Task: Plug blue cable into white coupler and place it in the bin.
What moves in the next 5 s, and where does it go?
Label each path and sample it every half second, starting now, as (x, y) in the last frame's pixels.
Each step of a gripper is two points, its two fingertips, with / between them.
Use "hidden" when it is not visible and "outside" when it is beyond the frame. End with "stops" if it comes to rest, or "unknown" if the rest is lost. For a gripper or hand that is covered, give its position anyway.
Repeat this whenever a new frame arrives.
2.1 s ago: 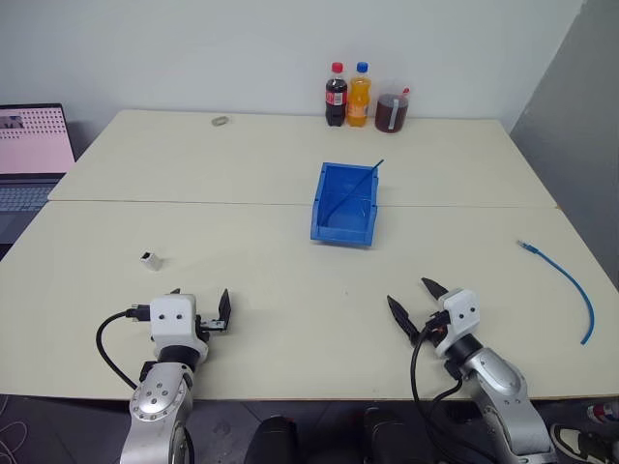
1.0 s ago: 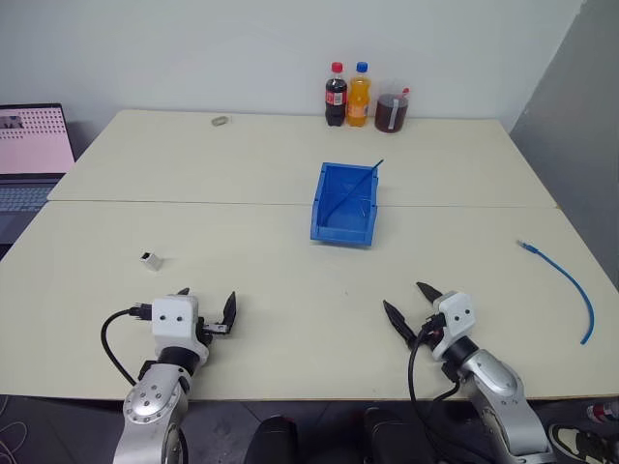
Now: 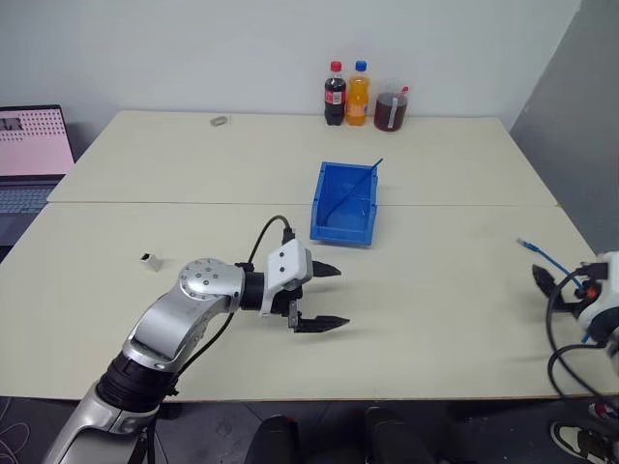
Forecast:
blue ethernet cable: (573, 281) (572, 282) (570, 283) (556, 287) (489, 285) (370, 292) (348, 294) (348, 294) (348, 294) (349, 296) (391, 258)
left gripper: (341, 273)/(350, 321) (360, 272)/(367, 320) (374, 268)/(380, 317) (370, 269)/(377, 317) (306, 283)/(321, 323) (250, 309)/(266, 349) (246, 302)/(261, 340) (256, 291)/(270, 329) (280, 300)/(287, 326) (287, 306)/(290, 316) (314, 276)/(317, 283)
right gripper: (533, 264)/(578, 262) (554, 274)/(586, 272) (567, 290)/(581, 288) (560, 301)/(563, 298) (494, 291)/(497, 287) (376, 296)/(379, 290) (358, 304)/(362, 286) (369, 328)/(375, 282) (363, 335)/(369, 287) (359, 324)/(370, 278) (348, 317)/(363, 276)

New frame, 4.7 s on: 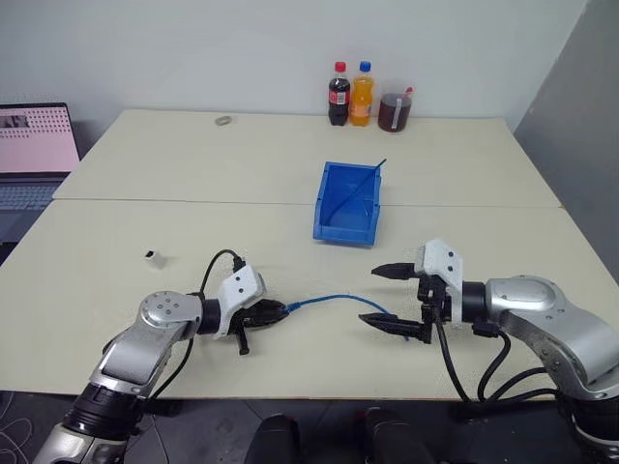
blue ethernet cable: (350, 297) (418, 232) (433, 235) (444, 228) (443, 230) (440, 233) (438, 237) (436, 242) stops
left gripper: (287, 307)/(289, 312) (332, 255)/(336, 263) (337, 259)/(339, 267) (342, 256)/(344, 264) (344, 261)/(346, 270) (343, 269)/(347, 276) (342, 269)/(345, 276) (340, 269)/(343, 276) (343, 271)/(346, 279) (344, 272)/(348, 280) (328, 278)/(335, 299)
right gripper: (358, 316)/(370, 272) (341, 317)/(359, 278) (338, 273)/(354, 250) (339, 263)/(347, 247) (339, 260)/(345, 250) (339, 259)/(343, 254) (342, 264)/(347, 256) (345, 269)/(351, 257) (340, 266)/(345, 259) stops

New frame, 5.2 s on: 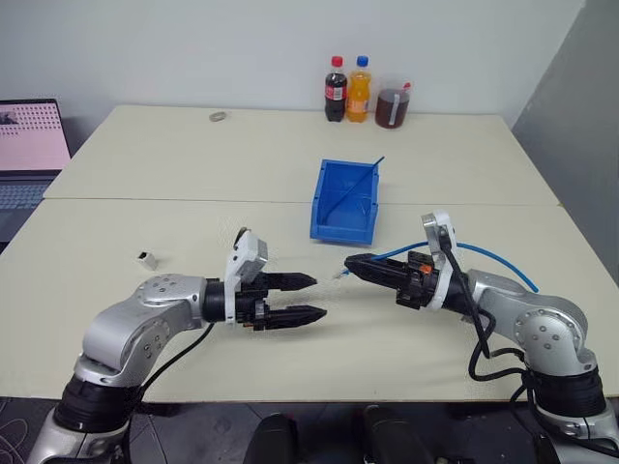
blue ethernet cable: (439, 244) (438, 246) (433, 244) (435, 244) (437, 244) (437, 244) (437, 244) (445, 251) (455, 265) (448, 268) (423, 271)
white coupler: (151, 261) (151, 261) hidden hidden hidden hidden hidden hidden (282, 275) (302, 314) (303, 314)
left gripper: (317, 281)/(327, 312) (246, 271)/(281, 286) (176, 253)/(220, 246) (155, 269)/(192, 248) (141, 271)/(177, 247) (139, 268)/(172, 247) (146, 264)/(160, 254) (195, 258)/(207, 256) (287, 268)/(292, 281) (310, 308)/(309, 327) (311, 308)/(310, 327)
right gripper: (344, 264)/(347, 257) (347, 269)/(350, 262) (344, 271)/(347, 264) (346, 272)/(349, 265) (348, 272)/(351, 266) (348, 273)/(351, 266) (348, 273)/(351, 266) (353, 279)/(356, 272) (359, 290)/(361, 283) (350, 296)/(352, 288) (331, 301)/(333, 292)

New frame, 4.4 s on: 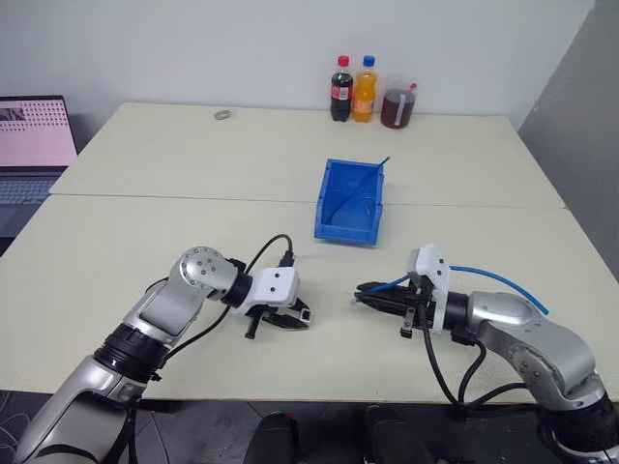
blue ethernet cable: (453, 268) (428, 271) (403, 273) (391, 277) (383, 273) (376, 270) (371, 271) (364, 273) (368, 267) (398, 217) (390, 177)
white coupler: (302, 314) (303, 314) (304, 314) (305, 313) (304, 312) (302, 314) (299, 317) (295, 321) (295, 316) (307, 266) (328, 230)
left gripper: (309, 308)/(309, 327) (311, 308)/(310, 327) (312, 308)/(312, 328) (313, 308)/(313, 327) (313, 307)/(315, 326) (313, 308)/(315, 327) (310, 312)/(312, 331) (307, 316)/(310, 335) (302, 306)/(309, 334) (281, 251)/(297, 286) (280, 218)/(300, 255)
right gripper: (354, 295)/(356, 287) (335, 300)/(337, 292) (316, 305)/(318, 296) (308, 311)/(310, 302) (306, 311)/(308, 303) (303, 312)/(305, 303) (300, 316)/(302, 307) (298, 321)/(299, 312) (297, 315)/(300, 307) (310, 257)/(313, 250) (324, 211)/(328, 205)

